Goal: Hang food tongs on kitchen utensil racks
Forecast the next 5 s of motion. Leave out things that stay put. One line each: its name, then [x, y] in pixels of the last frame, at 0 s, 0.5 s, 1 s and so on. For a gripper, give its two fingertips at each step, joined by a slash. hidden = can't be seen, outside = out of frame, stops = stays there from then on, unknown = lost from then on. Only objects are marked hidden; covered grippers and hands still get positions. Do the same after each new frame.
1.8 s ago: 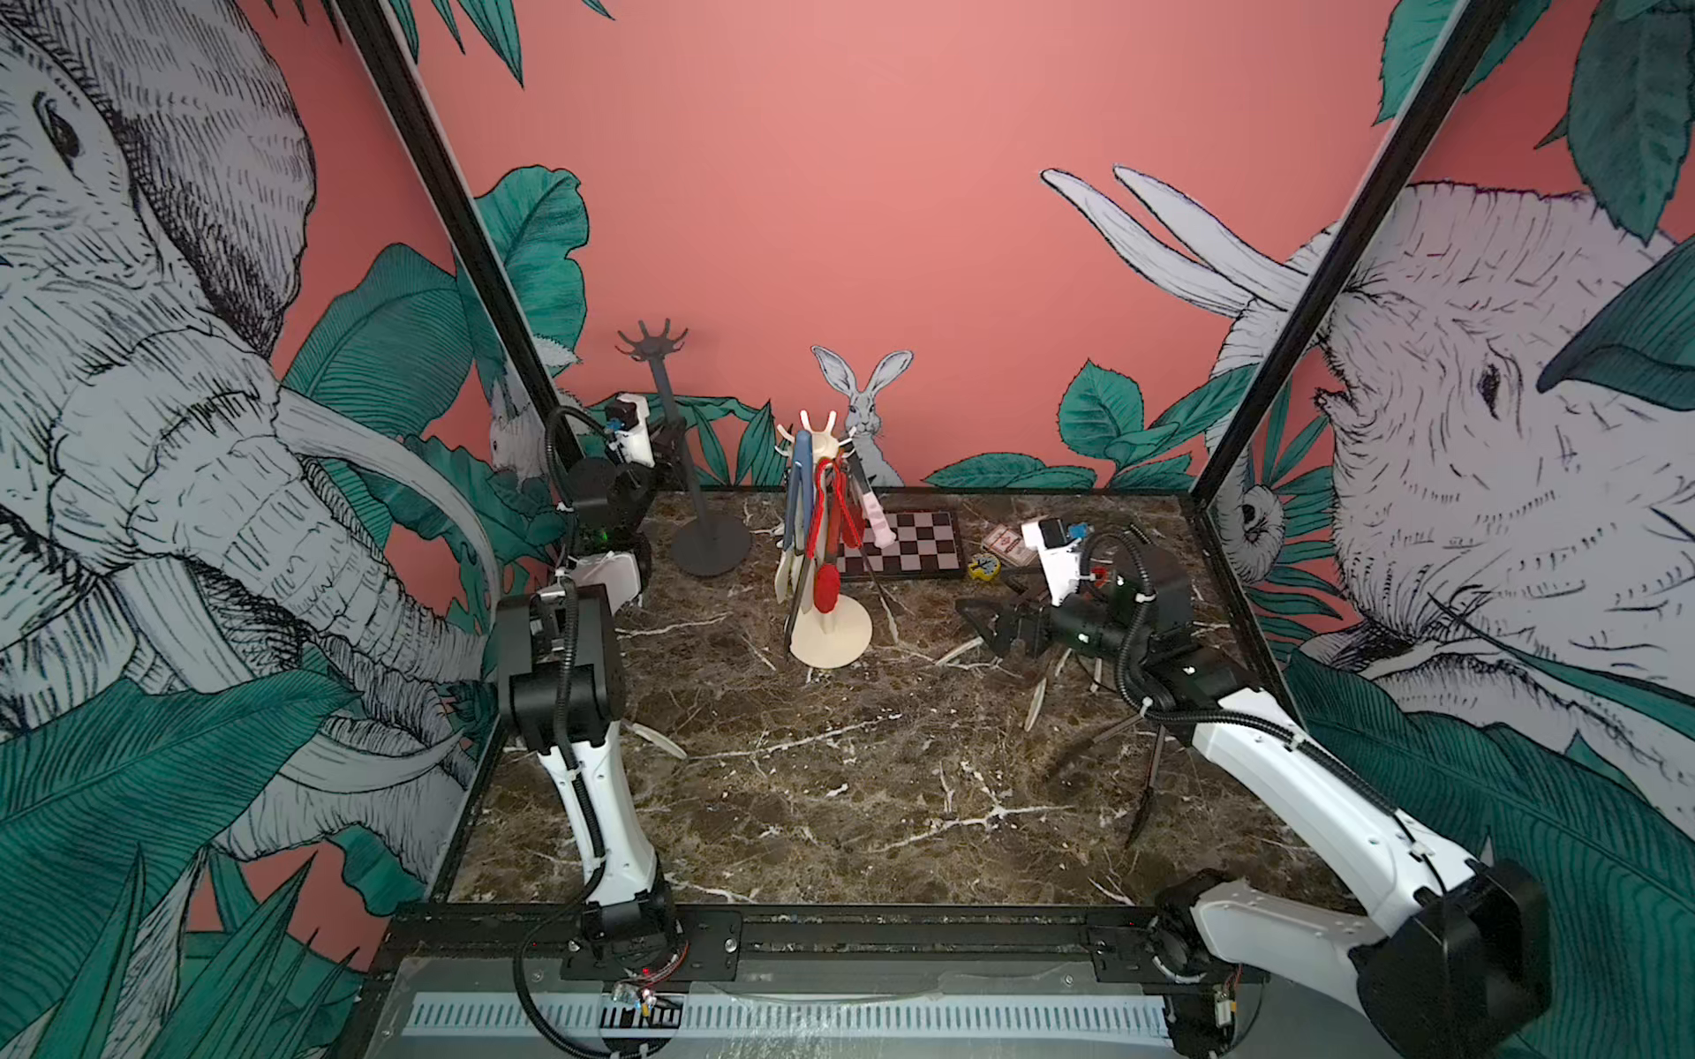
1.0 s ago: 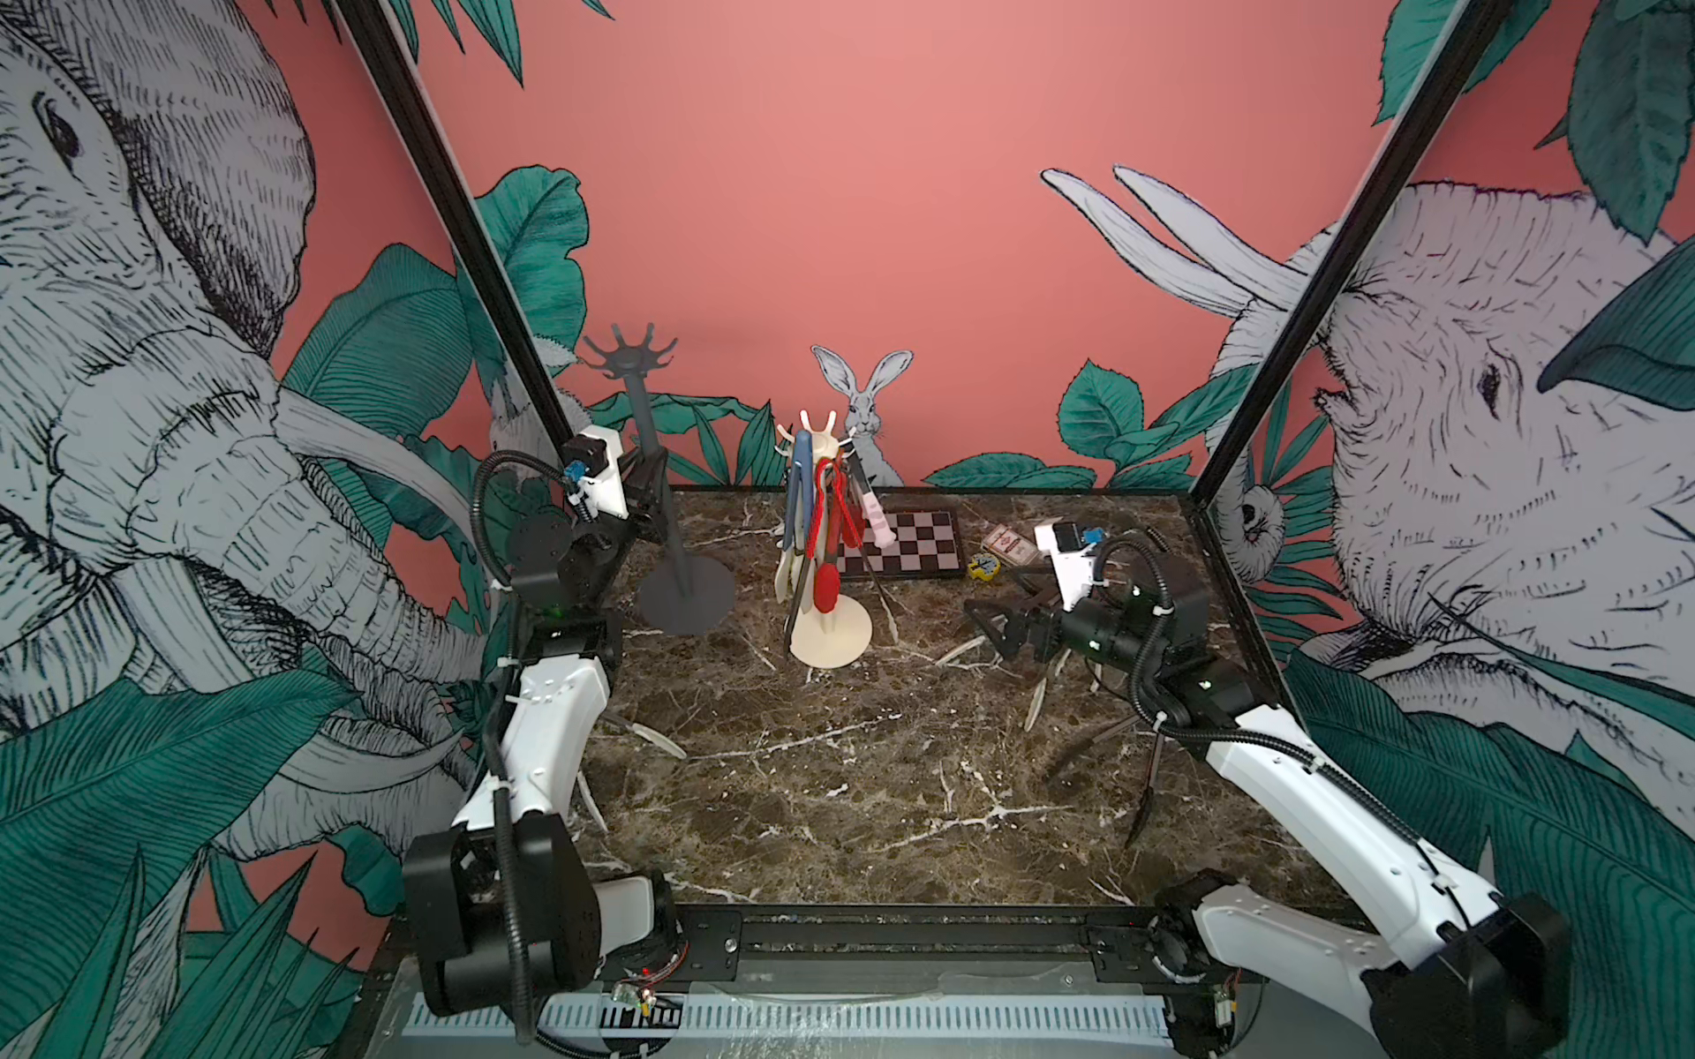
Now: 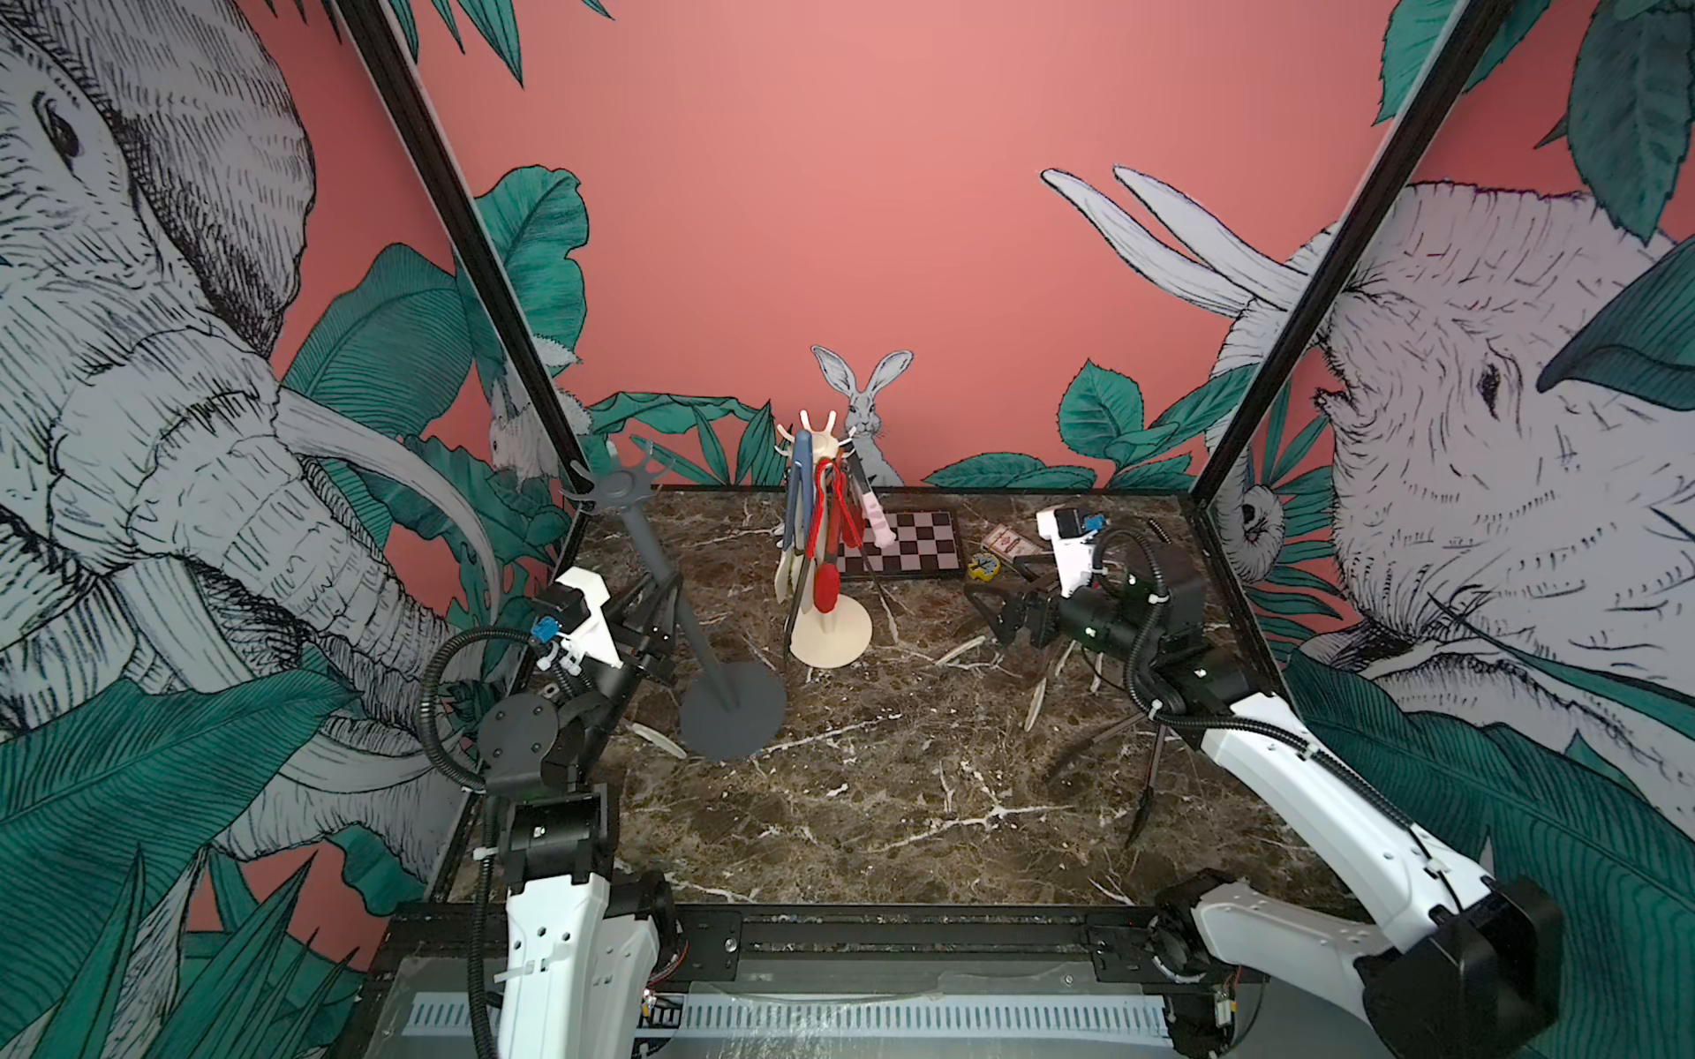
dark grey utensil rack: [683, 617] [733, 631] [792, 639] [843, 623] [865, 605] [880, 608] [878, 624] [900, 626] [936, 626] [967, 584] [978, 537]
left gripper: [662, 580]/[678, 593] [714, 590]/[731, 603] [777, 596]/[796, 608] [831, 581]/[849, 593] [852, 565]/[871, 579] [867, 569]/[888, 582] [880, 566]/[902, 580] [874, 555]/[902, 578] [841, 532]/[886, 575] [813, 539]/[867, 581] [803, 551]/[860, 594]
right gripper: [964, 590]/[1006, 564] [912, 590]/[953, 562] [876, 587]/[912, 558] [869, 601]/[894, 571] [871, 622]/[889, 592] [869, 622]/[887, 595] [868, 627]/[885, 610] [889, 628]/[906, 616] [926, 630]/[945, 621] [958, 592]/[977, 587] [968, 545]/[986, 539]

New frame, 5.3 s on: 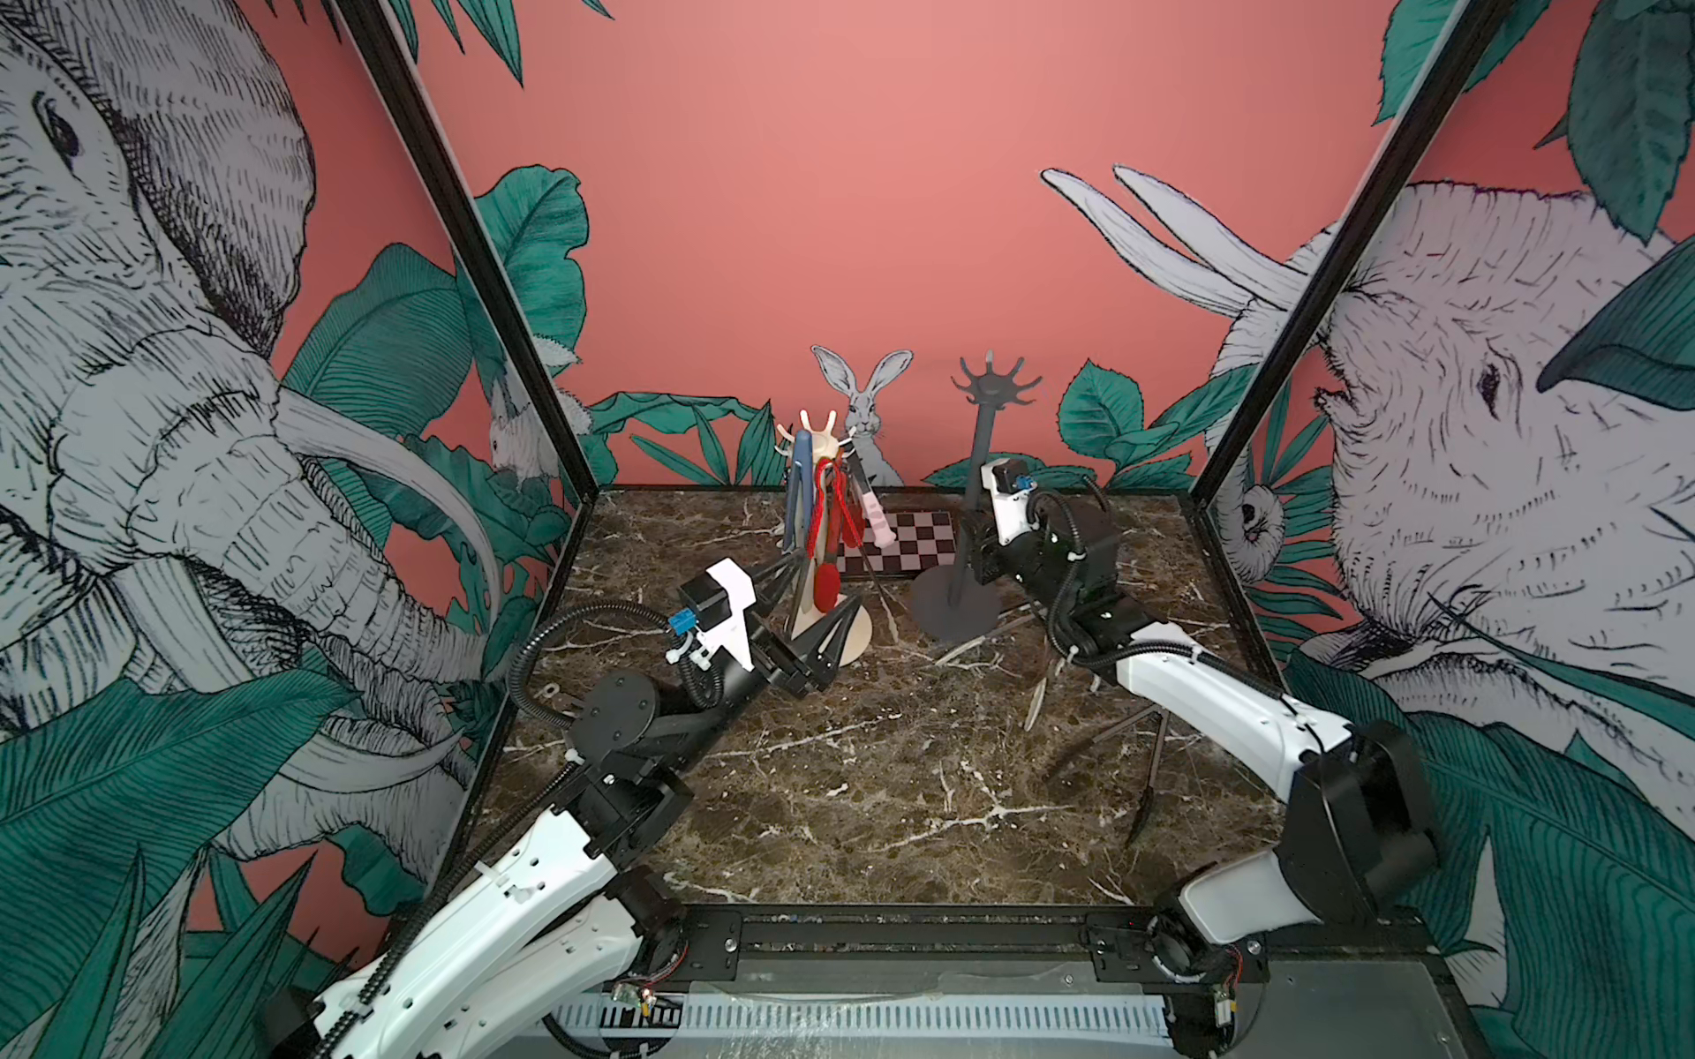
dark grey utensil rack: [969, 511] [961, 503] [960, 505] [968, 525] [973, 542] stops
left gripper: [800, 556]/[858, 598] [795, 558]/[853, 600] [792, 559]/[850, 601] [792, 559]/[850, 601] [792, 559]/[851, 601] [789, 560]/[850, 602] [767, 567]/[832, 606] [753, 574]/[824, 611] [772, 573]/[837, 610] [795, 582]/[853, 620] [784, 612]/[841, 649]
right gripper: [959, 519]/[977, 514] [951, 509]/[969, 506] [948, 511]/[966, 508] [956, 533]/[974, 528] [962, 549]/[981, 543] [964, 553]/[983, 548] [965, 552]/[991, 544] [985, 562]/[1019, 548] [1038, 590]/[1069, 575] [1071, 609]/[1099, 596] [1073, 610]/[1103, 605]

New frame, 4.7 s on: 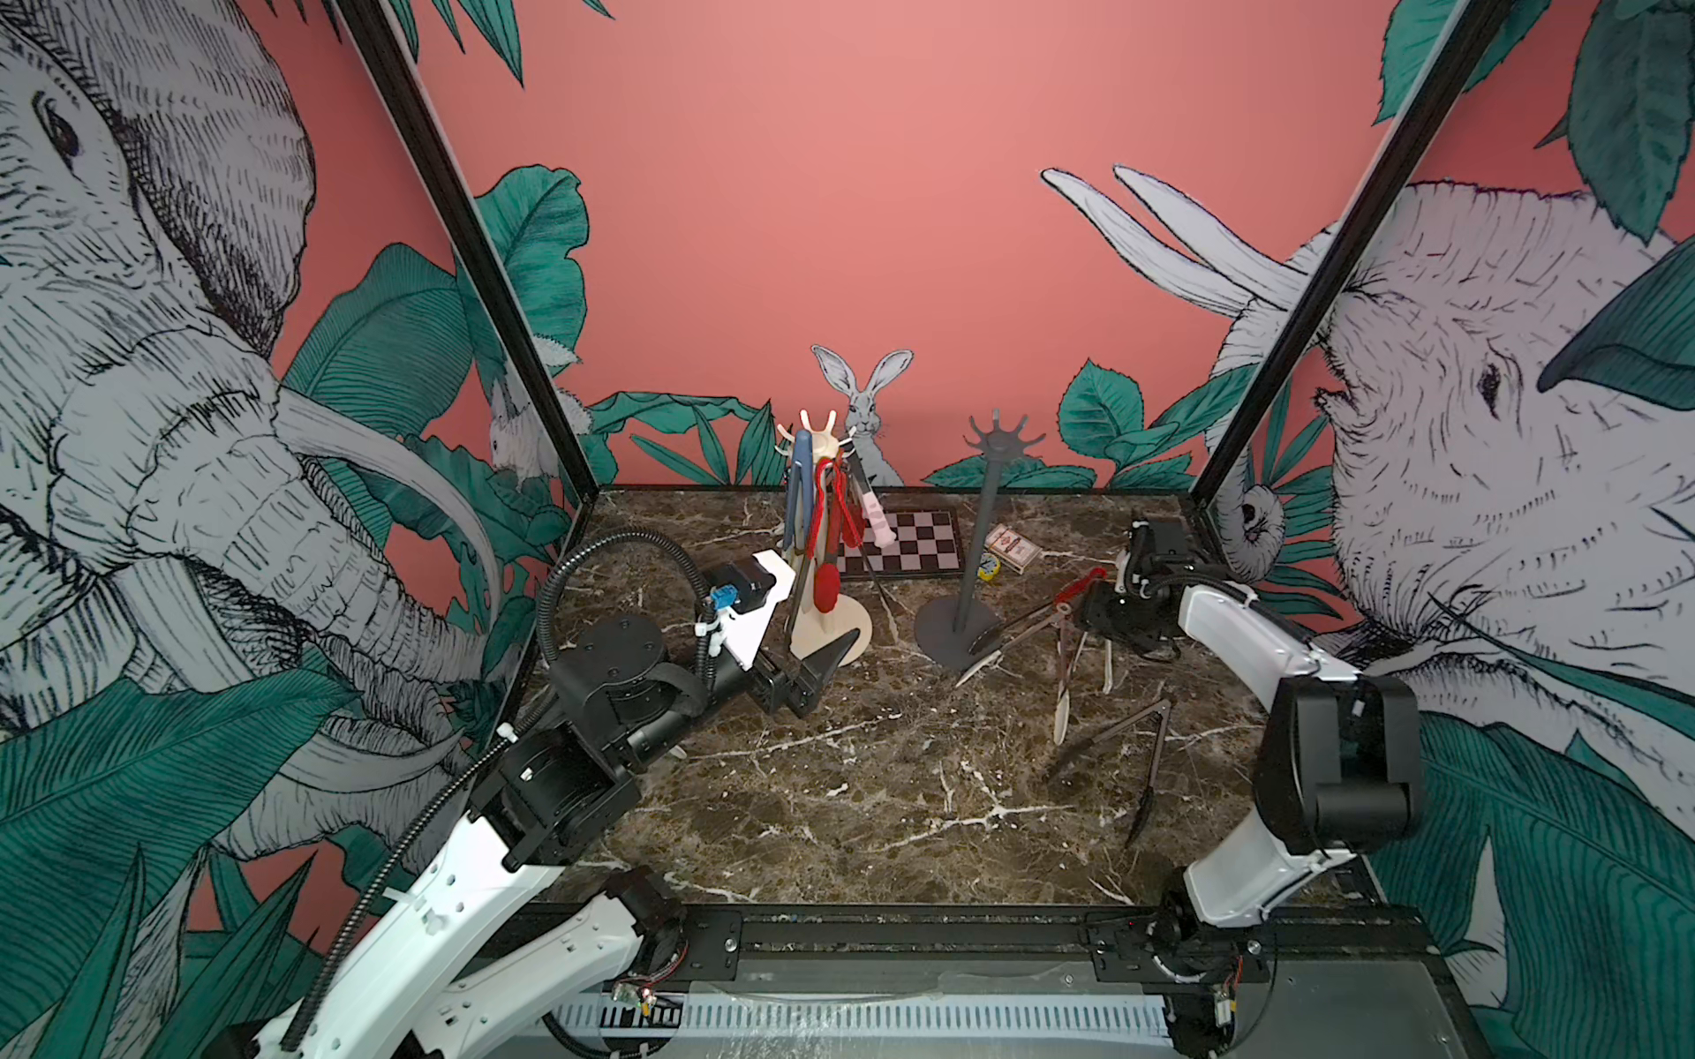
red-handled steel tongs: [1065, 620] [1065, 620] [1065, 618] [1067, 616] [1077, 609] [1091, 601] [1110, 587] [1126, 572] [1093, 551] [1050, 559] [1028, 559]
left gripper: [805, 593]/[861, 630] [770, 624]/[828, 661] [761, 629]/[820, 666] [760, 627]/[818, 663] [756, 631]/[817, 665] [747, 637]/[814, 673] [740, 642]/[809, 679] stops
right gripper: [1073, 612]/[1099, 601] [1073, 609]/[1106, 608] [1082, 610]/[1107, 610] [1091, 612]/[1108, 612] [1102, 606]/[1118, 606] [1117, 597]/[1133, 596] [1135, 587]/[1151, 585] [1152, 575]/[1168, 572] [1117, 548]/[1133, 545] [1068, 550]/[1084, 545] [1047, 547]/[1063, 542]

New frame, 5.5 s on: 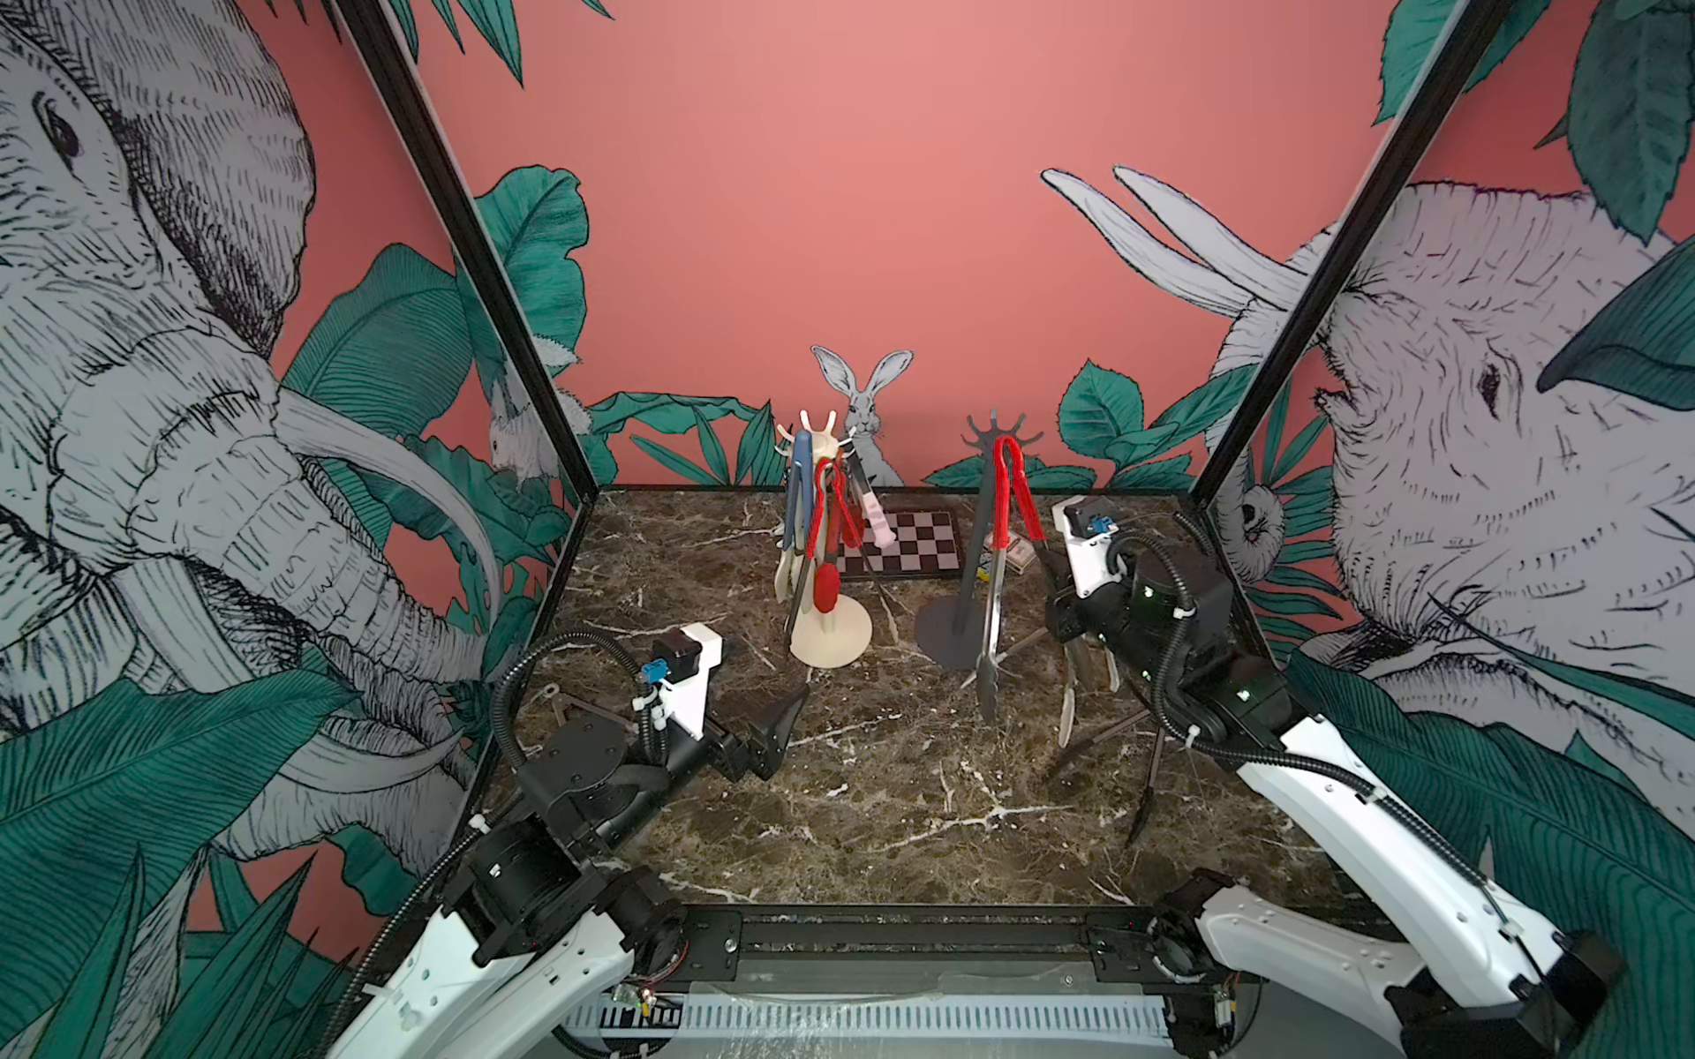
left gripper: [739, 649]/[808, 688] [735, 650]/[804, 690] [732, 648]/[799, 685] [741, 639]/[801, 676] [737, 632]/[793, 666] [731, 630]/[787, 658] [727, 628]/[786, 654] [723, 629]/[782, 656] [718, 632]/[775, 659] [707, 639]/[762, 668] [706, 640]/[762, 669]
right gripper: [1035, 551]/[1051, 545] [1034, 554]/[1050, 549] [1027, 556]/[1043, 551] [1016, 559]/[1033, 553] [1011, 564]/[1035, 557] [1009, 592]/[1047, 578] [1017, 638]/[1053, 621] [1042, 665]/[1074, 653] [1056, 680]/[1085, 673] stops

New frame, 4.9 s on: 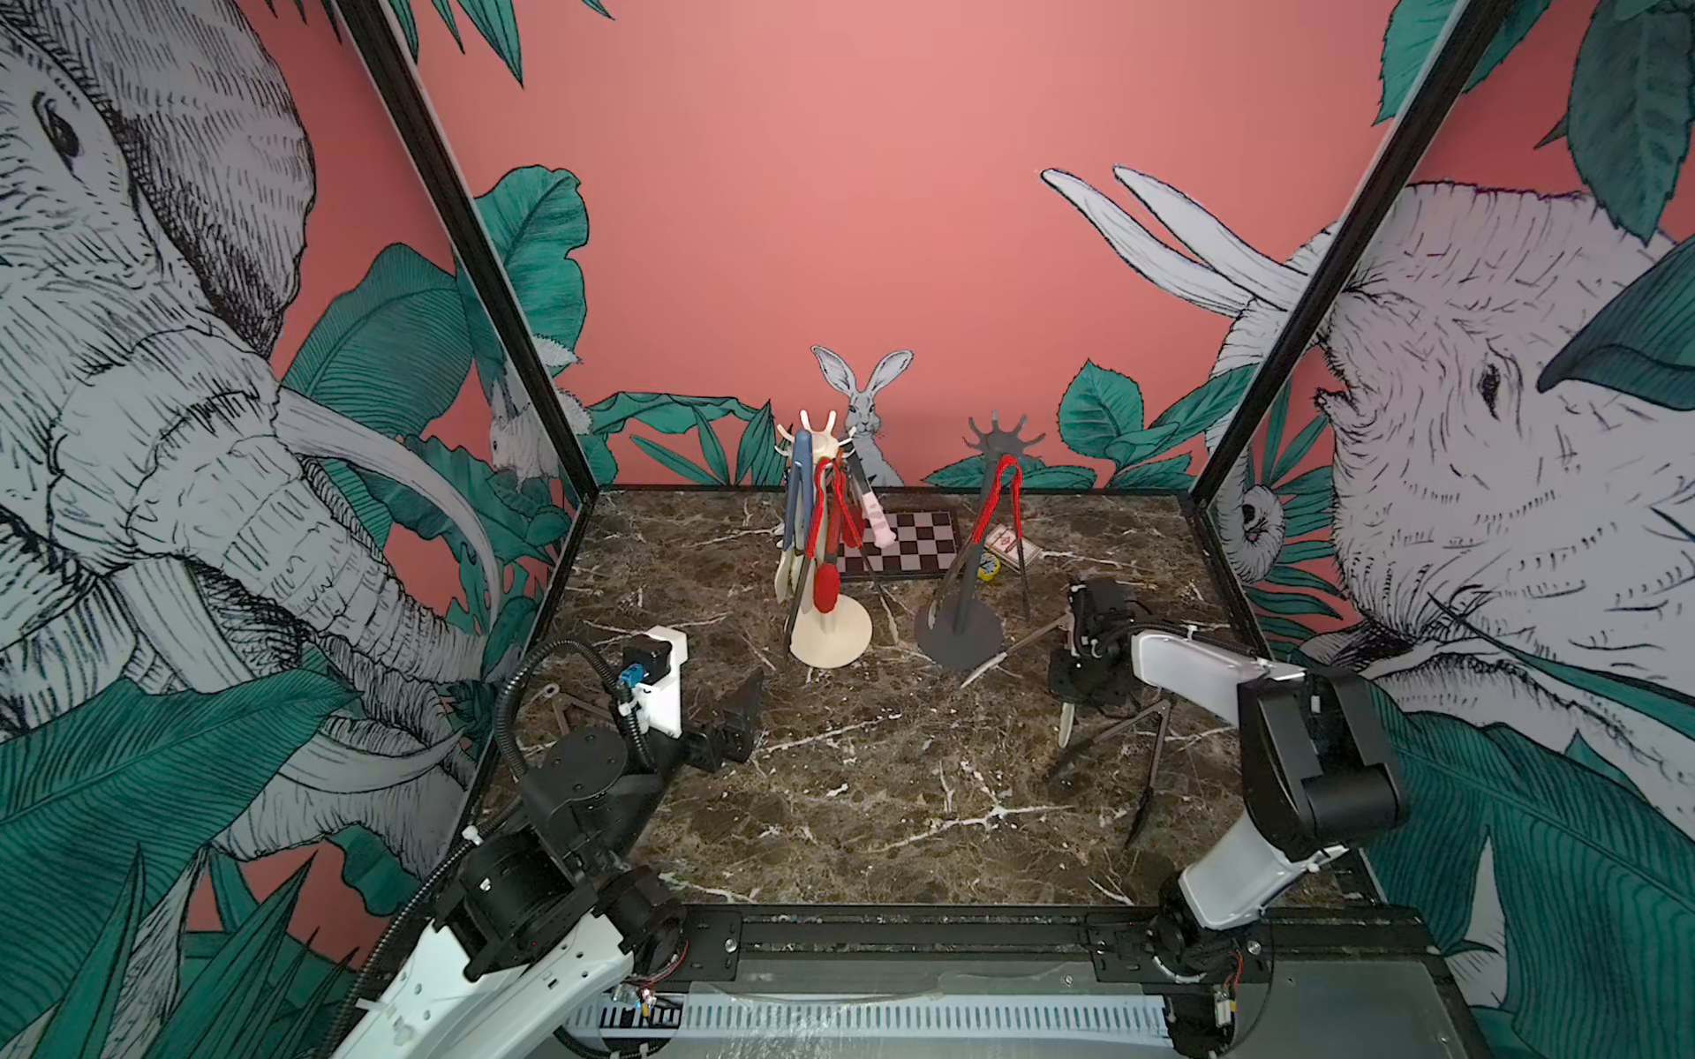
cream-tipped steel tongs: [1041, 667] [1041, 667] [1041, 662] [1043, 646] [1048, 637] [1051, 631] [1052, 627] [1057, 622] [1060, 622] [1064, 644] [1068, 664]
left gripper: [704, 641]/[760, 670] [712, 638]/[771, 665] [726, 635]/[789, 670] [744, 638]/[810, 675] stops
right gripper: [1057, 678]/[1081, 678] [1062, 678]/[1075, 678] [1062, 672]/[1075, 672] [1067, 659]/[1081, 659] [1072, 651]/[1085, 651] [1075, 647]/[1088, 647] [1078, 643]/[1092, 643] [1081, 640]/[1094, 640] [1086, 641]/[1099, 641] [1087, 660]/[1101, 660] [1089, 677]/[1103, 677]

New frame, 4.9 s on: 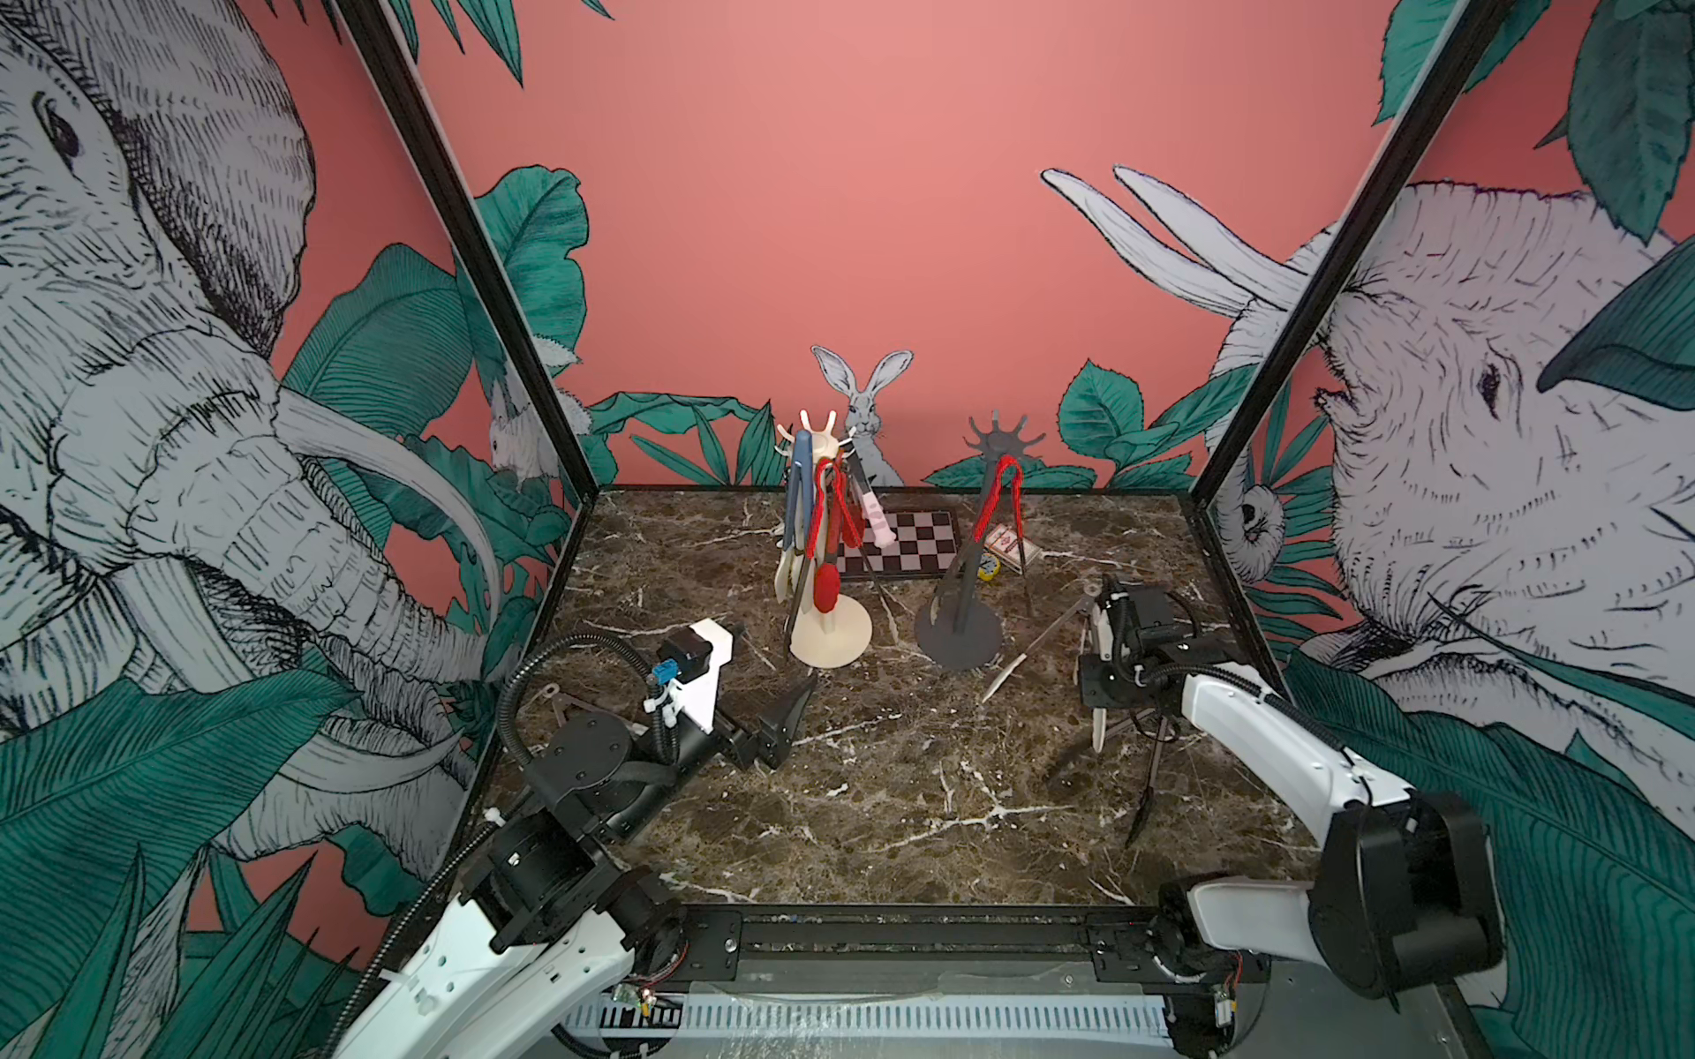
cream-tipped steel tongs: [1067, 662] [1072, 664] [1077, 650] [1082, 628] [1082, 612] [1074, 606] [1067, 609] [1065, 609] [1051, 609] [1038, 603] [1026, 594]
right gripper: [1089, 675]/[1102, 675] [1094, 678]/[1108, 678] [1102, 668]/[1115, 668] [1109, 650]/[1123, 650] [1111, 639]/[1124, 638] [1104, 635]/[1117, 633] [1096, 635]/[1110, 630] [1094, 635]/[1107, 630] [1082, 630]/[1096, 624] [1070, 621]/[1083, 615] [1059, 610]/[1072, 605]

